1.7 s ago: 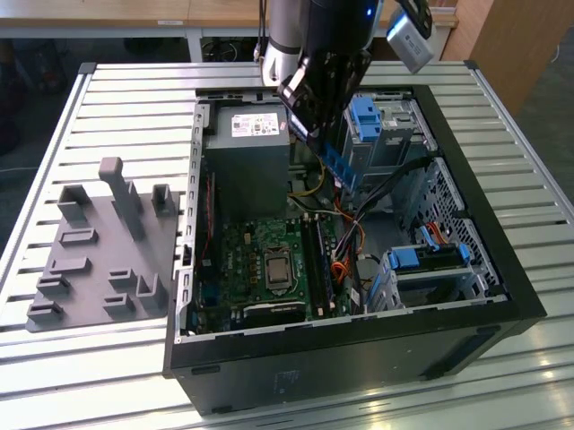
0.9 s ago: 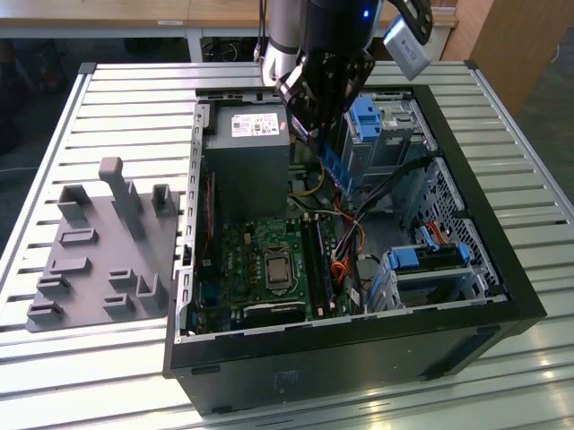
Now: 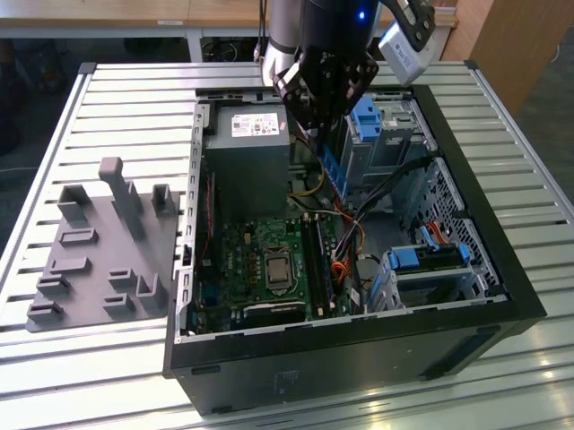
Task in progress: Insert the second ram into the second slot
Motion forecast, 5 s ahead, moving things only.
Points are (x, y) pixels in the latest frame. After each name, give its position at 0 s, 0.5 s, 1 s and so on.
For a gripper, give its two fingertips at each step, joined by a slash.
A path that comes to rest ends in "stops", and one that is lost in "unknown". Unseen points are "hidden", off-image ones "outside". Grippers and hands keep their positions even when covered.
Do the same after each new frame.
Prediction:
blue RAM stick: (324, 160) (324, 161) (324, 163) (323, 163) (323, 164) (323, 167) (322, 169) (322, 172) (322, 175) stops
gripper: (317, 176)/(313, 177) (317, 177)/(314, 177) (317, 177)/(314, 177) (318, 177)/(314, 177) (318, 177)/(315, 178) (318, 178)/(315, 178) (318, 179)/(315, 179) (317, 183)/(314, 183) (317, 185)/(314, 185) stops

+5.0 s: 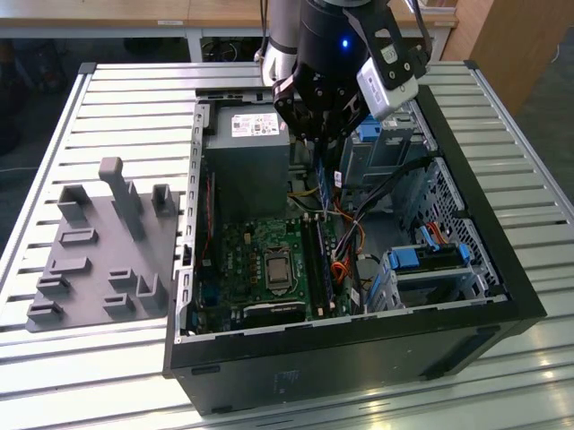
blue RAM stick: (321, 179) (320, 183) (320, 187) (320, 190) (320, 192) (320, 193) (320, 195) (320, 198) (319, 201) stops
gripper: (316, 189)/(313, 189) (316, 191)/(313, 191) (316, 194)/(312, 194) (315, 198)/(312, 198) (315, 200)/(312, 200) (315, 202)/(311, 202) (314, 203)/(311, 203) (314, 206)/(311, 206) (314, 209)/(311, 209) stops

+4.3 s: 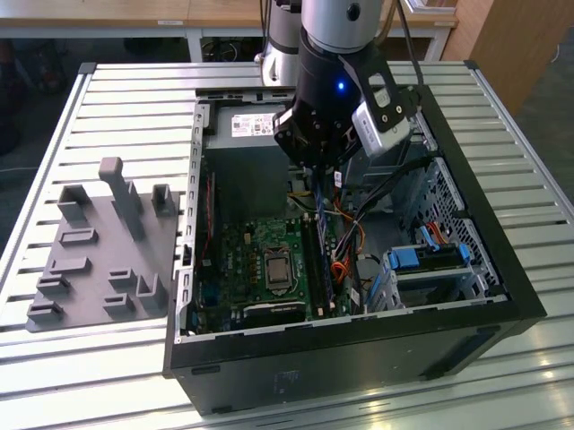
blue RAM stick: (319, 202) (319, 204) (318, 206) (318, 208) (317, 210) (317, 211) (317, 211) (317, 213) (316, 215) (316, 217) (315, 220)
gripper: (314, 210)/(310, 210) (314, 212)/(310, 212) (313, 214)/(310, 214) (313, 217)/(310, 217) (312, 218)/(309, 218) (312, 219)/(309, 219) (312, 220)/(309, 220) (312, 221)/(308, 221) (311, 223)/(308, 223) (310, 224)/(307, 224) (309, 227)/(306, 227)

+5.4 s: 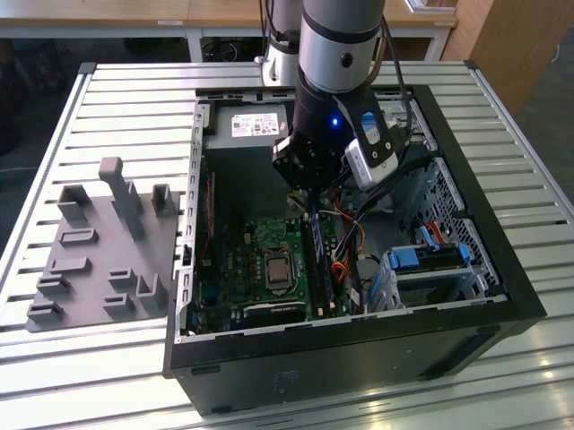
blue RAM stick: (315, 222) (315, 225) (314, 227) (314, 230) (314, 232) (315, 235) (315, 237) (314, 239) stops
gripper: (308, 229)/(305, 229) (308, 229)/(305, 229) (308, 230)/(305, 230) (308, 231)/(305, 231) (307, 233)/(304, 233) (307, 241)/(304, 241) (306, 242)/(303, 242) (306, 244)/(303, 244) (306, 247)/(302, 247) stops

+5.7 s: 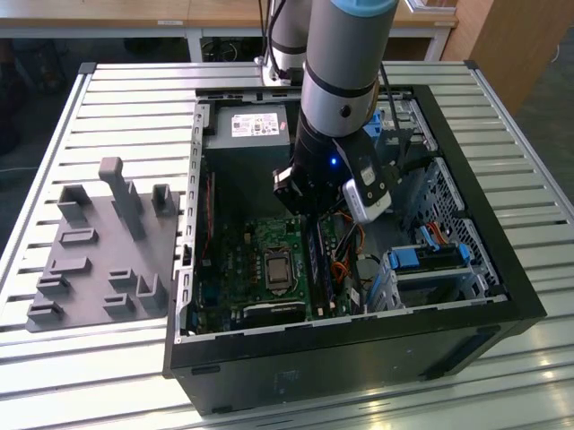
blue RAM stick: (314, 244) (314, 246) (315, 249) (315, 251) (316, 254) (316, 257) (316, 259) stops
gripper: (305, 249)/(302, 249) (305, 250)/(302, 250) (306, 254)/(303, 254) (309, 256)/(306, 256) (308, 259)/(306, 259) (308, 261)/(305, 261) (309, 264)/(306, 264) (308, 266)/(305, 266) stops

